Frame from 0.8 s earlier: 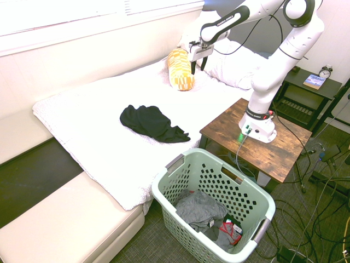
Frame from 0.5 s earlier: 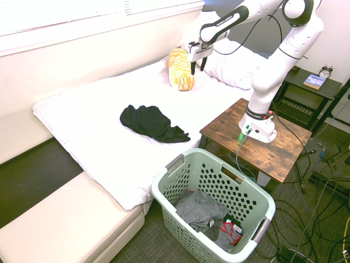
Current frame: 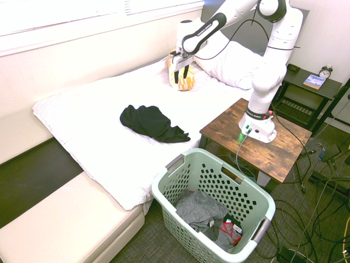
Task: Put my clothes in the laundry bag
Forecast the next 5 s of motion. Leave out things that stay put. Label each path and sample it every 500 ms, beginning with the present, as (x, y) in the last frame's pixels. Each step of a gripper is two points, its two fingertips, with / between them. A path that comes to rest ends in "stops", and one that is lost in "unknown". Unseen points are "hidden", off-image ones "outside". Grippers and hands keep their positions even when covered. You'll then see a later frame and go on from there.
black garment: (153, 124) (153, 124) (153, 124) (153, 125) (153, 125) (153, 125) (153, 124) (154, 122) (157, 120) (169, 130) (205, 159)
robot gripper: (177, 83)/(184, 78) (156, 103)/(164, 98) (154, 119)/(161, 115) (156, 129)/(163, 124) (157, 128)/(163, 124) (158, 127)/(162, 124) (159, 124)/(162, 122) (157, 113)/(160, 112) (157, 104)/(159, 102) (177, 114)/(178, 112) (223, 145)/(223, 142)

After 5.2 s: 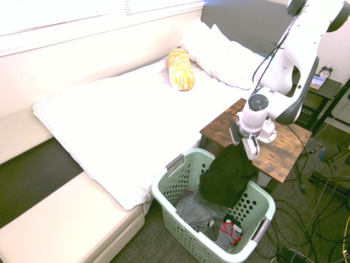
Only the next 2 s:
black garment: (227, 175) (226, 177) (229, 180) (211, 216) (211, 216)
robot gripper: (245, 157)/(244, 155) (243, 159)/(242, 156) (242, 161)/(240, 154) (229, 150)/(226, 138) (212, 135)/(212, 124)

